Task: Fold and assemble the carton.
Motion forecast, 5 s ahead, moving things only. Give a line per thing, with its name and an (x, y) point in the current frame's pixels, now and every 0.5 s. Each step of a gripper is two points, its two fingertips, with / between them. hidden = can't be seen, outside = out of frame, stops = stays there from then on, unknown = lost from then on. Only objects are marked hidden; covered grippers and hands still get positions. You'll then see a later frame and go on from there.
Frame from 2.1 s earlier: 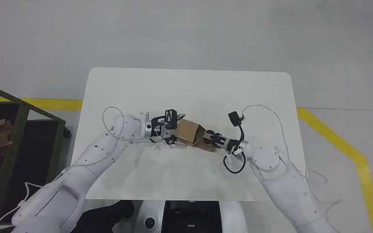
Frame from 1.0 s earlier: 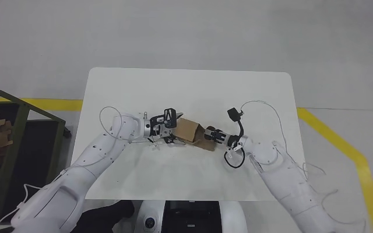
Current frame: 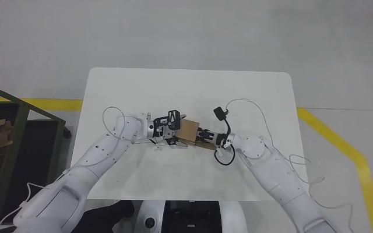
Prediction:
robot's right gripper: (191, 132)/(191, 132) (192, 130)/(192, 130) (208, 130)/(208, 130) (216, 135)/(218, 137) (217, 136)/(219, 137) (210, 140)/(212, 141) (203, 140)/(205, 141) (198, 139)/(201, 140) (196, 137)/(200, 140) (197, 135)/(198, 138) (196, 134)/(198, 136)

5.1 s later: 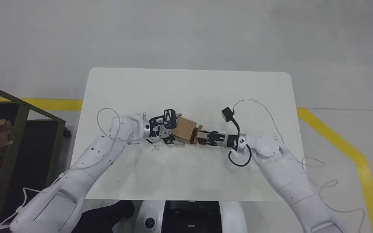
robot's right gripper: (196, 134)/(198, 136) (196, 133)/(198, 135) (196, 132)/(198, 133) (194, 132)/(196, 133) (190, 132)/(192, 133) (188, 132)/(192, 134) (193, 134)/(197, 136) (197, 131)/(201, 133) (198, 133)/(198, 134) (194, 134)/(194, 134) (192, 134)/(192, 134)

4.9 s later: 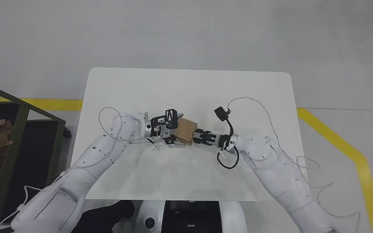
brown cardboard carton: (184, 131) (185, 130) (185, 130) (185, 130) (185, 130) (185, 130) (185, 130) (190, 125) stops
robot's left gripper: (183, 114)/(185, 146) (178, 116)/(180, 148) (151, 106)/(159, 141) (125, 80)/(139, 116) (119, 76)/(135, 110) stops
robot's right gripper: (192, 134)/(192, 134) (196, 131)/(201, 133) (192, 135)/(204, 137) (187, 139)/(201, 137) (181, 139)/(201, 135) (164, 150)/(189, 142) (157, 158)/(181, 149) (170, 136)/(195, 134) (179, 139)/(208, 129) (176, 138)/(205, 126) (176, 136)/(204, 125)

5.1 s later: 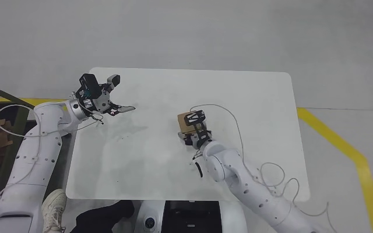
brown cardboard carton: (189, 123) (186, 122) (188, 120) (194, 116) (208, 112) (207, 111) (196, 111) (189, 118) (187, 124) (185, 130) (185, 130)
robot's right gripper: (177, 135)/(202, 125) (178, 132)/(197, 125) (178, 134)/(194, 124) (197, 138)/(207, 117) (217, 139)/(223, 112) (214, 136)/(220, 111) (199, 129)/(209, 113) (187, 130)/(202, 120) (181, 135)/(199, 127) (177, 137)/(199, 128) (179, 135)/(206, 123)

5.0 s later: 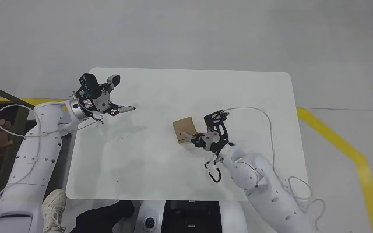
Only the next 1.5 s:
robot's right gripper: (179, 135)/(206, 123) (224, 112)/(242, 101) (259, 98)/(282, 97) (267, 95)/(293, 94)

